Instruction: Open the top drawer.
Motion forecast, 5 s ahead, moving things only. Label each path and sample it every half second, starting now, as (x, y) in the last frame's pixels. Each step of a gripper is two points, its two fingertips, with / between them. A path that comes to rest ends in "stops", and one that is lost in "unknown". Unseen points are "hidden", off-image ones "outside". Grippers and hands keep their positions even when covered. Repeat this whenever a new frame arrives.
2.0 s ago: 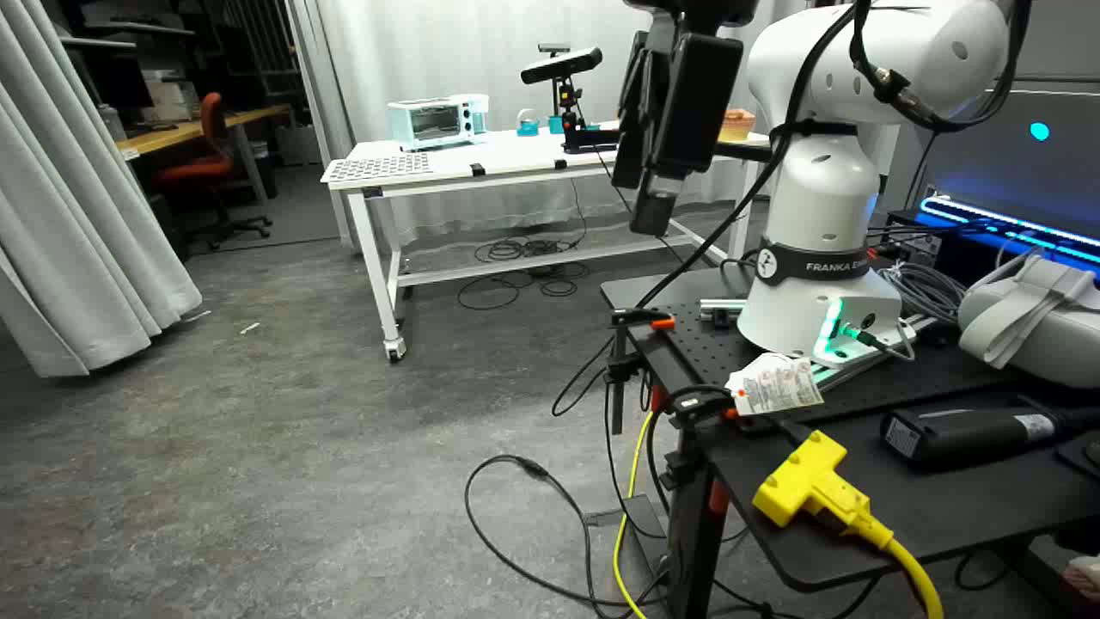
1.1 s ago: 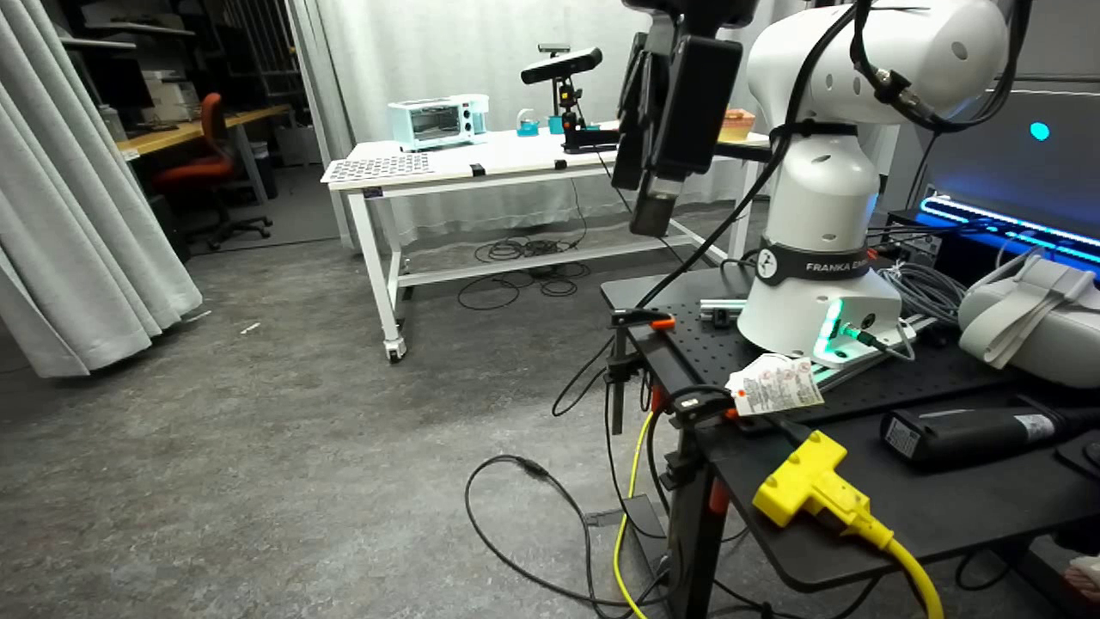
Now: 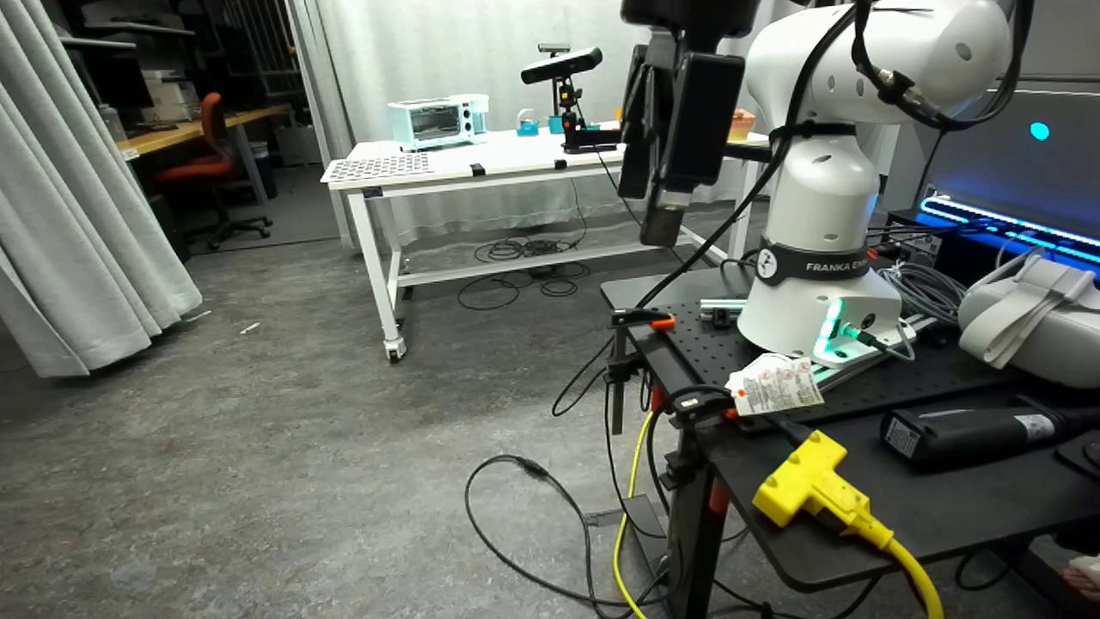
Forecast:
gripper: (628, 195)/(653, 239) (632, 199)/(657, 245) (577, 217)/(587, 268) (497, 258)/(485, 320) (494, 284)/(483, 348) (474, 409)/(466, 499) (466, 447)/(459, 550) (487, 523)/outside outside outside outside

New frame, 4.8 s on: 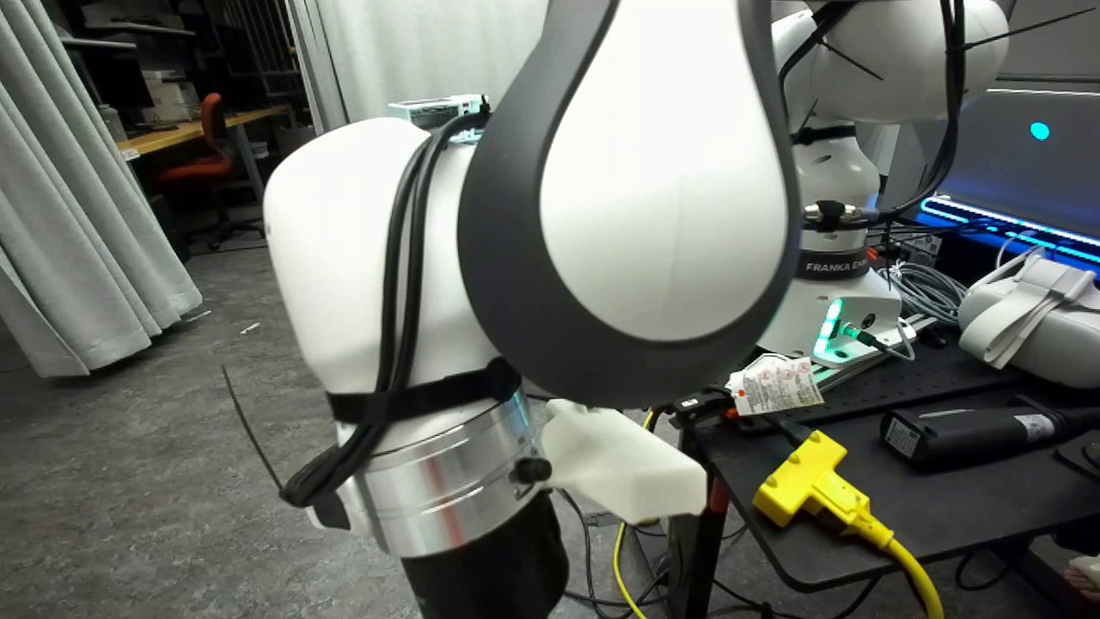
gripper: outside outside outside outside outside (508, 607)/outside (502, 571)/outside (427, 561)/outside (422, 583)/outside outside outside

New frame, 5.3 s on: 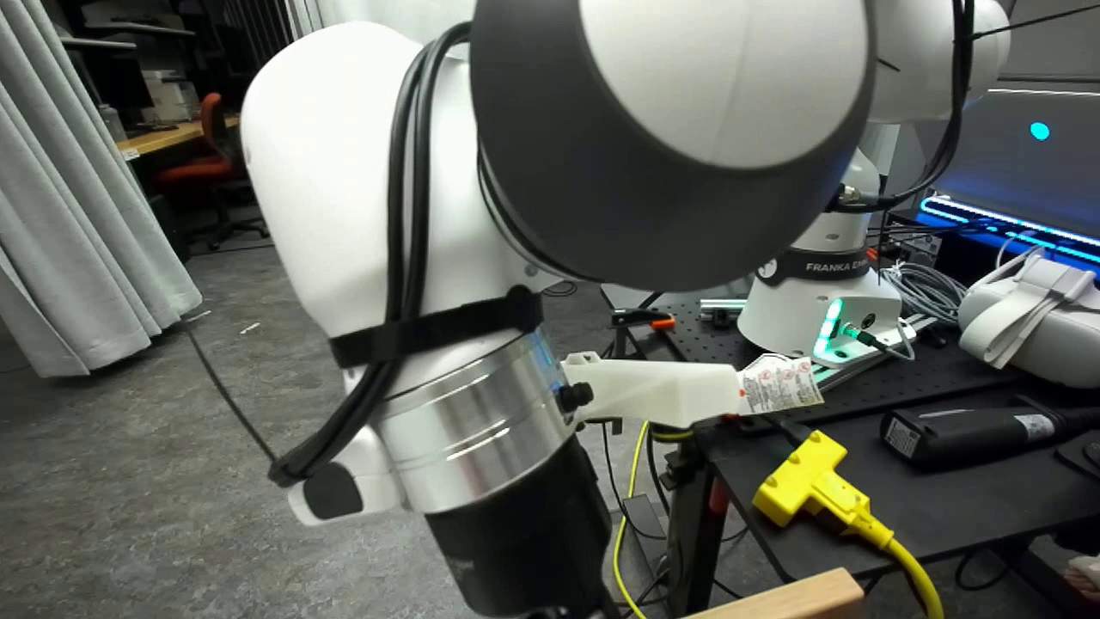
white drawer with wooden front: (801, 602) (655, 581) (502, 554) (478, 530) stops
gripper: outside outside (526, 499)/(527, 499) (461, 392)/(461, 393) (426, 372)/(426, 372) (405, 366)/(405, 366) (376, 321)/(382, 326) (370, 307)/(404, 315) (363, 297)/(411, 300) stops

